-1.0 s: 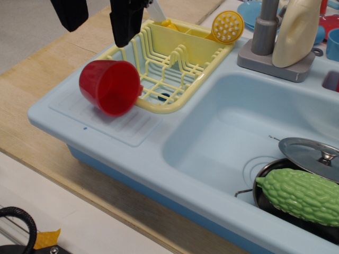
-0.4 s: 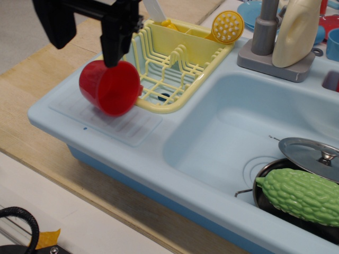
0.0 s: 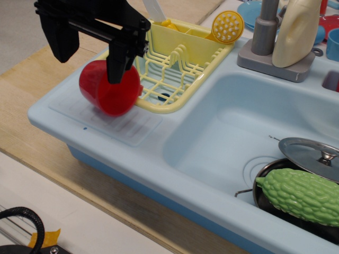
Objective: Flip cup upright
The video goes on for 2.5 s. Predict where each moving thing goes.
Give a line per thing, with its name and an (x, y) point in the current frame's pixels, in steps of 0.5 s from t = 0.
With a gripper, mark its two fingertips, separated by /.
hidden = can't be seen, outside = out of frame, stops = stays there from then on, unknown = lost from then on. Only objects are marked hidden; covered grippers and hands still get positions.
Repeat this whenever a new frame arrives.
black robot gripper: (63, 62)/(114, 83) (74, 70)/(118, 90) (77, 81)/(105, 94) (79, 86)/(93, 92) (74, 87)/(88, 92) (70, 87)/(85, 92)

